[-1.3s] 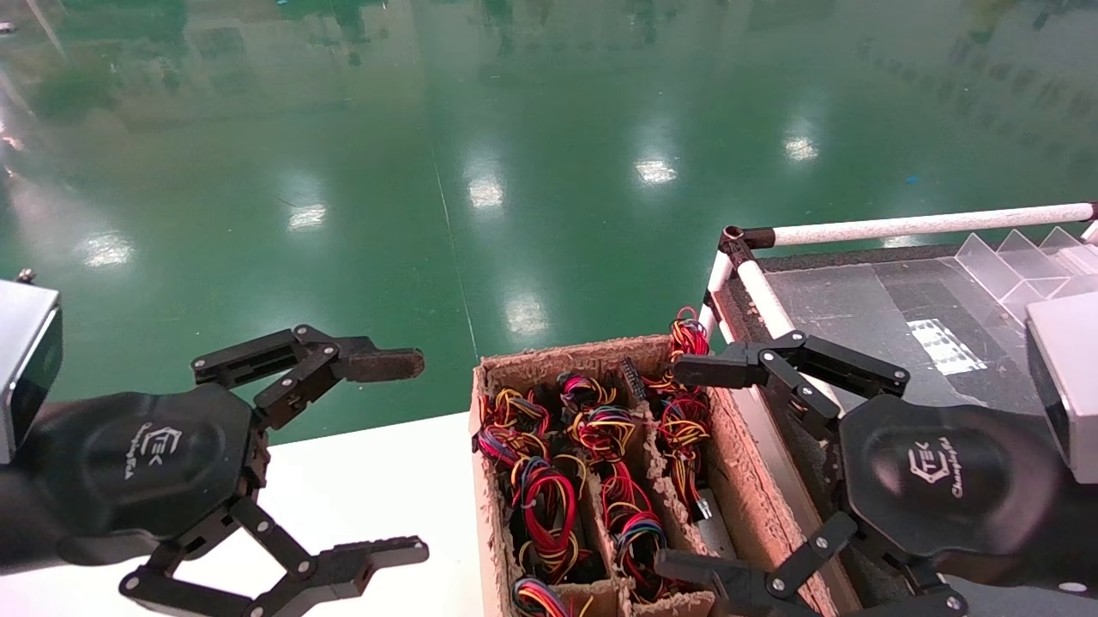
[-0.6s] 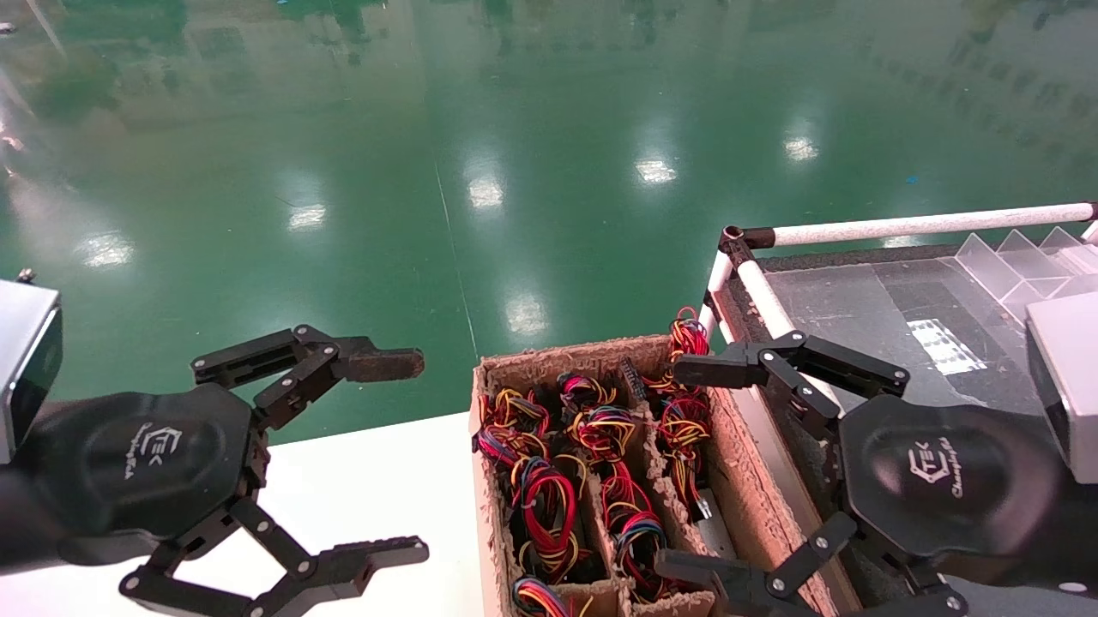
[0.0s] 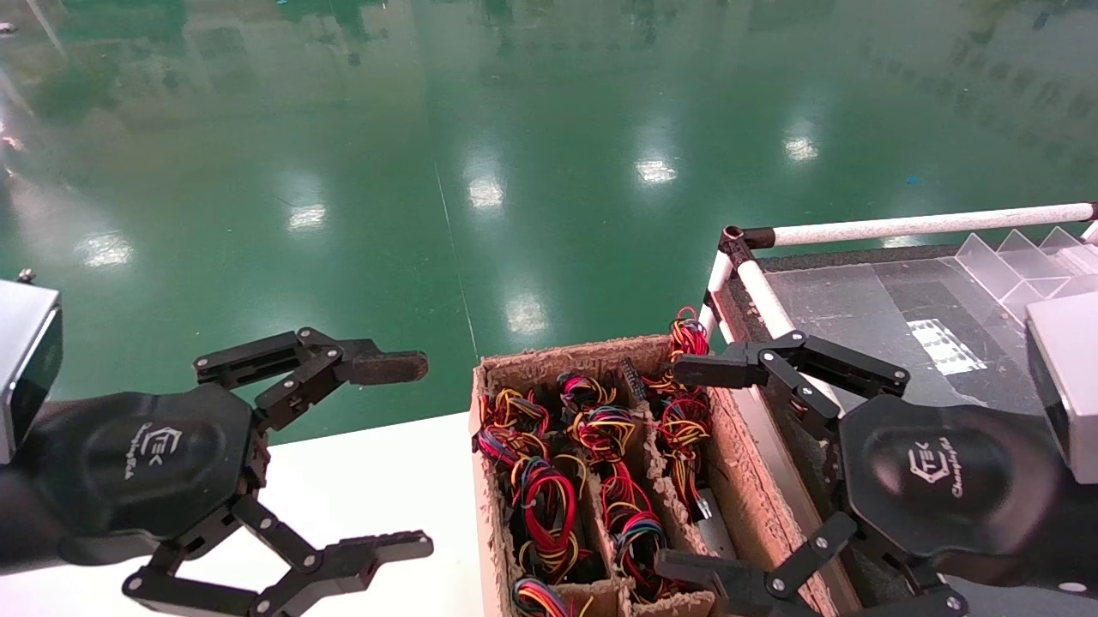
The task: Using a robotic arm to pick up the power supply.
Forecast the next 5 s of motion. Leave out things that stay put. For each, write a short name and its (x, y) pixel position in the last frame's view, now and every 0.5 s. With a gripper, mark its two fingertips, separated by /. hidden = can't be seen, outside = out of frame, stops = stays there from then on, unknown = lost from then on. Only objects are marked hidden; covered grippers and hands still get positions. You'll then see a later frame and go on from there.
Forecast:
robot's left gripper: (249, 556)/(268, 378) (267, 532)/(281, 392) (290, 488)/(295, 423) (296, 464)/(298, 444) (293, 478)/(297, 431) (274, 521)/(285, 398) (251, 552)/(270, 379) (245, 559)/(266, 375) stops
robot's right gripper: (635, 539)/(653, 399) (635, 539)/(653, 399) (635, 539)/(653, 399) (635, 539)/(653, 399) (636, 539)/(653, 399) (651, 518)/(671, 396) (691, 471)/(704, 379) (707, 460)/(702, 379) (708, 465)/(690, 392) (708, 474)/(687, 406) (701, 469)/(684, 416)

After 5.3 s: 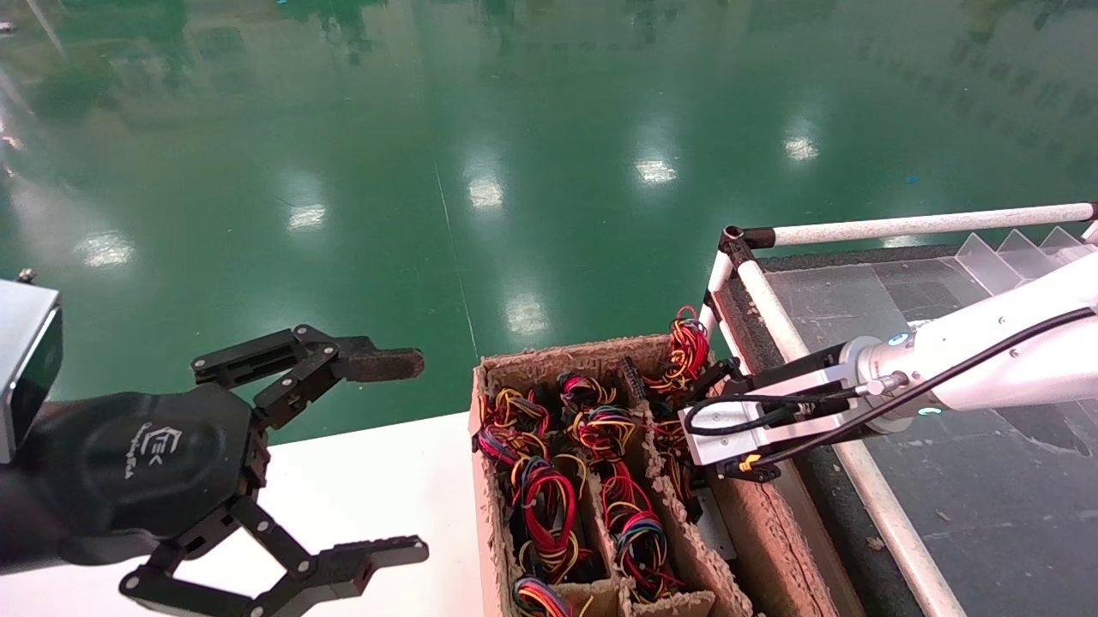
grey power supply with coloured cables: (697, 502) (693, 496) (691, 482) (692, 455) (699, 404) (723, 298) (779, 186) (856, 202) (832, 217) (815, 225) (801, 233)
robot's right gripper: (694, 460)/(683, 424) (685, 444)/(682, 432) (684, 419)/(682, 411) (690, 373)/(688, 366) (702, 304)/(702, 297) (753, 153)/(755, 145) (845, 74)/(847, 66) (901, 108)/(903, 101) (870, 138)/(872, 132) (830, 149)/(831, 143) (817, 158)/(817, 152)

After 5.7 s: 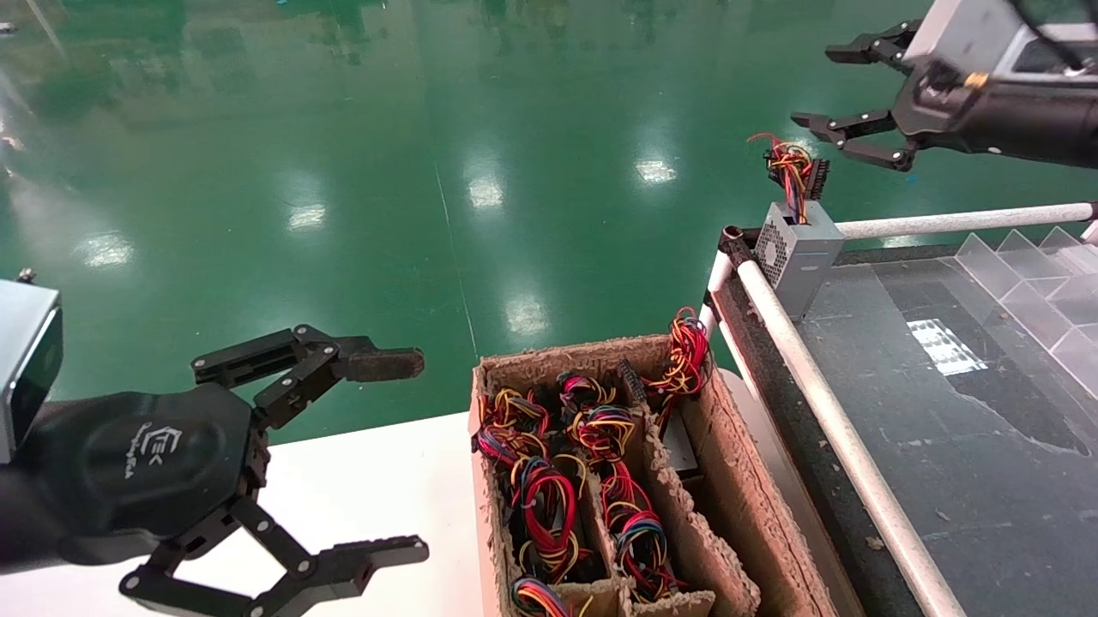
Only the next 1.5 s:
robot's right gripper: (785, 139)/(802, 107) (783, 120)/(828, 62) (774, 157)/(828, 86) (732, 238)/(778, 158)

